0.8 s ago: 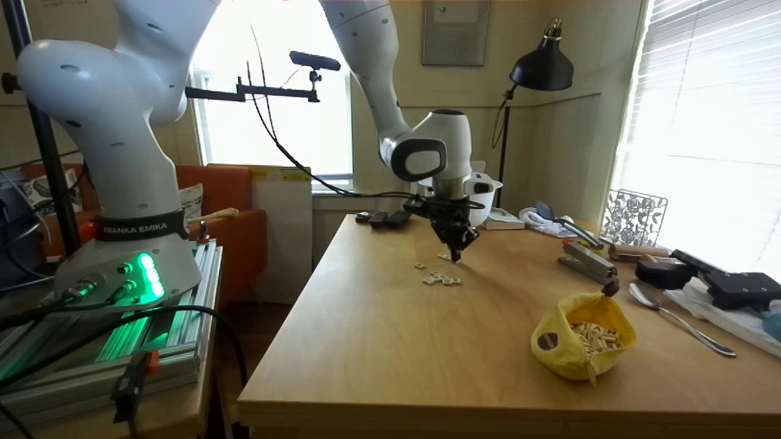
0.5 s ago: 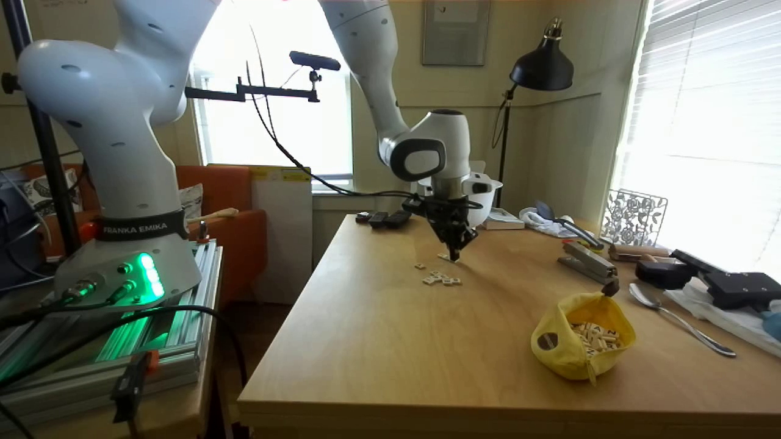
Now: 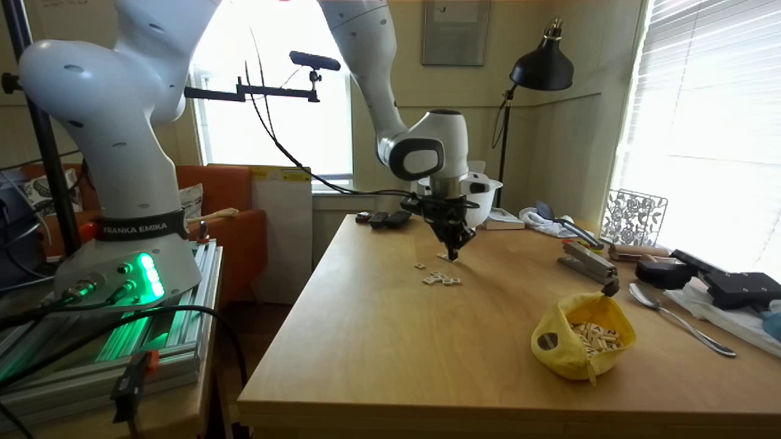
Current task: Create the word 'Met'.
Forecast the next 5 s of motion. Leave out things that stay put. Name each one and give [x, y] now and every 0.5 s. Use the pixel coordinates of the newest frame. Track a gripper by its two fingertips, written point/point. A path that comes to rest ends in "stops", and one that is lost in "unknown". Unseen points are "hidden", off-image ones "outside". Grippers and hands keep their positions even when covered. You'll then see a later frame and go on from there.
gripper: [454, 258]/[454, 258] [454, 258]/[454, 257] [452, 256]/[452, 256] [452, 256]/[452, 256] [453, 254]/[452, 254] [449, 249]/[449, 249] [450, 246]/[439, 242] [454, 240]/[431, 232] [451, 236]/[427, 227] [450, 231]/[425, 222] [447, 227]/[422, 219]

